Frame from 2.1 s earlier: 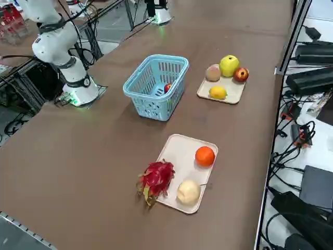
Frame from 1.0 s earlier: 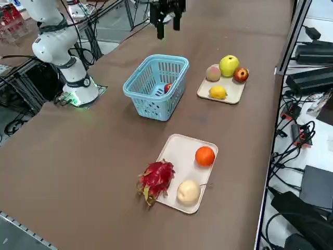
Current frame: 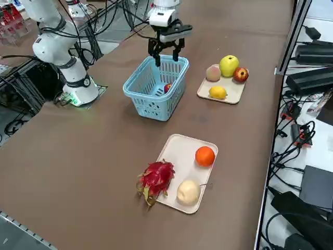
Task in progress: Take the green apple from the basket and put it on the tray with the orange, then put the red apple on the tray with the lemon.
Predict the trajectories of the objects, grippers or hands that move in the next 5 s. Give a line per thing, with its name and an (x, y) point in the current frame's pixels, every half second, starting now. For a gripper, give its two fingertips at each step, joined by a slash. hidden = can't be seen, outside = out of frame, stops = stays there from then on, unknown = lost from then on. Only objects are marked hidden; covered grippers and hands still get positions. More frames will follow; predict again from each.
gripper: (157, 66)/(175, 61) (152, 76)/(169, 71) (151, 86)/(167, 80) (152, 90)/(168, 83) (156, 95)/(171, 87) (157, 98)/(172, 90) (155, 100)/(170, 93) (156, 102)/(171, 94) (157, 103)/(172, 96) (158, 105)/(171, 99) (159, 101)/(170, 96)

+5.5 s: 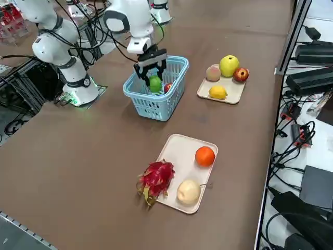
green apple: (155, 84) (149, 67) (164, 83) (174, 105) (179, 133) (181, 148) (180, 150) stops
gripper: (148, 85)/(160, 81) (142, 69)/(155, 65) (151, 80)/(165, 74) (170, 110)/(184, 103) (177, 141)/(189, 133) (174, 154)/(185, 145) (170, 150)/(186, 138) (154, 113)/(172, 102) (155, 64)/(170, 55) (160, 56)/(175, 50) (160, 68)/(176, 62)

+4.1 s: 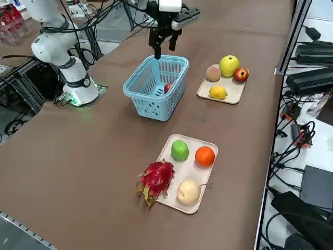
gripper: (157, 59)/(172, 51) (160, 59)/(175, 53) (160, 70)/(176, 65) (162, 75)/(178, 70) (162, 80)/(177, 75) (160, 84)/(176, 78) (162, 86)/(177, 80) (163, 88)/(178, 82) (164, 90)/(178, 83) stops

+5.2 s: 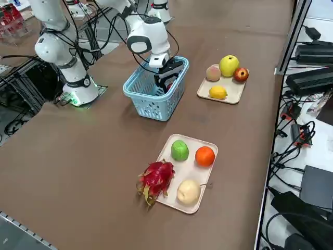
red apple: (170, 90) (167, 87) (165, 85) (160, 79) (156, 63) (166, 53) (189, 53) (207, 57) (212, 67) (212, 74) (212, 79)
gripper: (166, 92)/(180, 86) (166, 93)/(179, 87) (161, 90)/(174, 86) (152, 80)/(167, 76) (146, 66)/(161, 63) (153, 46)/(170, 42) (184, 44)/(200, 38) (201, 58)/(215, 52) (207, 70)/(220, 64) (208, 77)/(220, 71) (206, 81)/(218, 76)

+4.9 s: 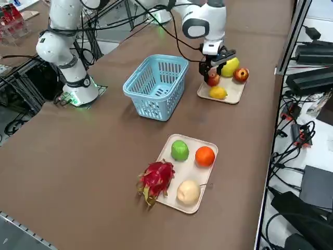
gripper: (206, 81)/(218, 75) (206, 82)/(218, 77) (206, 80)/(220, 74) (204, 69)/(218, 64) (202, 53)/(219, 46) (185, 47)/(201, 39) (161, 44)/(177, 35) (145, 39)/(163, 29) (136, 38)/(152, 26) (137, 33)/(153, 21) (144, 31)/(158, 20)

